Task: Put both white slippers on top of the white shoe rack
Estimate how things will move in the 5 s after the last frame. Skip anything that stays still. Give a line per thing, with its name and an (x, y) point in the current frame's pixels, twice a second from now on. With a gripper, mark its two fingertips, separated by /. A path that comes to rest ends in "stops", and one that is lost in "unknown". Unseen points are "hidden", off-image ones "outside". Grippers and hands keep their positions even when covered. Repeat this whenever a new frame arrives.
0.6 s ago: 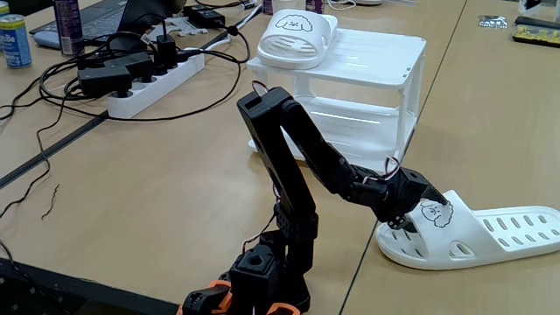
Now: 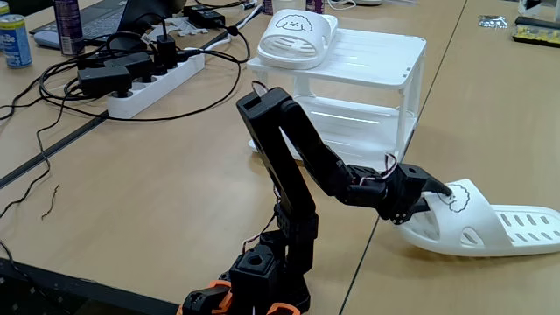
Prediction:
white slipper with dog drawing: (478, 223) (471, 152) (464, 82) (440, 37) (388, 29) (372, 36) (369, 42) (367, 45) stops
gripper: (449, 197)/(448, 199) (467, 119)/(466, 121) (447, 38)/(447, 40) (417, 13)/(416, 15) (370, 11)/(369, 13) (355, 19)/(354, 21) (356, 22)/(354, 27) (355, 25)/(351, 36) (353, 29)/(350, 41) (358, 29)/(353, 43) (364, 23)/(361, 31)

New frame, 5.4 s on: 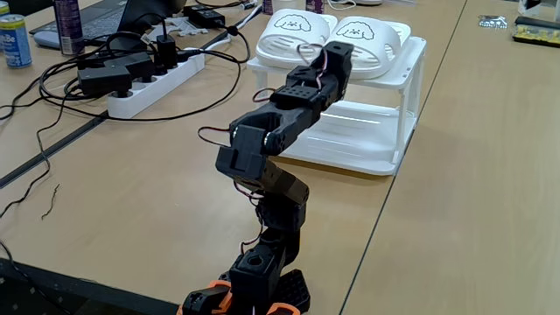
gripper: (352, 47)/(352, 48) (328, 58)/(328, 59) (331, 69)/(330, 70) (346, 69)/(345, 70) (350, 56)/(350, 57) (338, 78)/(338, 79) (331, 48)/(331, 49) (296, 7)/(296, 7) (255, 54)/(255, 53) stops

